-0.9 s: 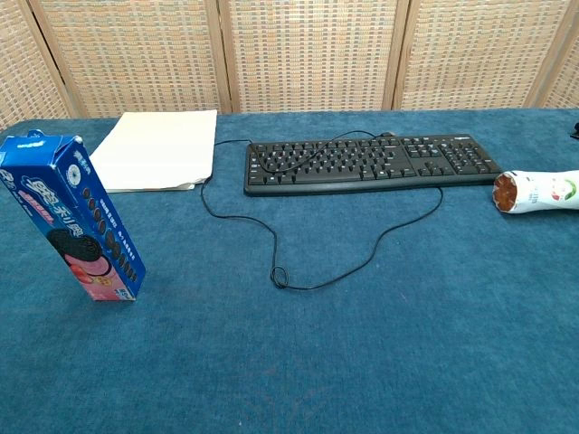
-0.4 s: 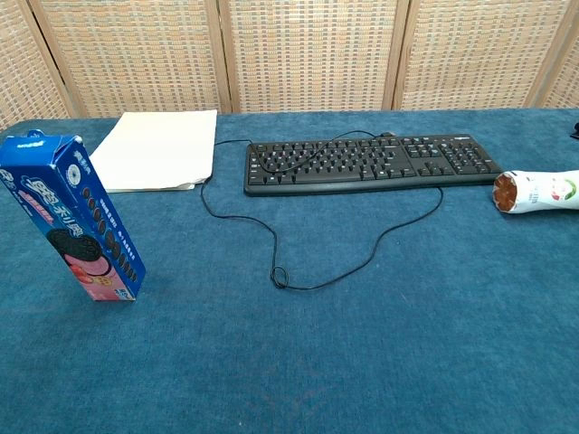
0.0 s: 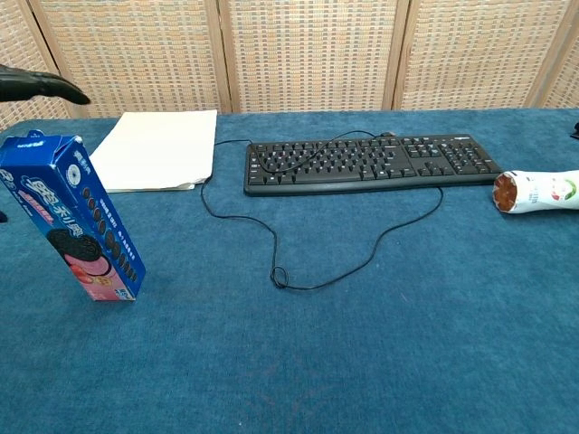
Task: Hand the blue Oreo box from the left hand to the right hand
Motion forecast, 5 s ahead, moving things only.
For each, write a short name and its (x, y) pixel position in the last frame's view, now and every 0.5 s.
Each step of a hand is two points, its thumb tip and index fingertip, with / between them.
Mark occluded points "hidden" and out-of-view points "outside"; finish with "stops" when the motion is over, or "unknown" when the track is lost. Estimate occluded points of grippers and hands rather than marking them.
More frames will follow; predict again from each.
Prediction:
blue Oreo box: (76, 220) (76, 220) (74, 220) (100, 174) (188, 124) (304, 100) (362, 106) (380, 99) (389, 104) (396, 108) (408, 108)
left robot hand: (5, 218)/(89, 101) (67, 223)/(139, 129) (69, 218)/(89, 172) (88, 157)/(94, 125) (153, 100)/(144, 81) (252, 78)/(225, 77) (308, 88)/(277, 93) (327, 86)/(297, 95) (335, 88)/(304, 98) (340, 91)/(312, 101) (342, 90)/(317, 90)
right robot hand: outside outside outside outside outside outside (555, 146)/(500, 26) (489, 151)/(428, 40) (431, 154)/(382, 63) (401, 147)/(369, 77) (404, 138)/(381, 80)

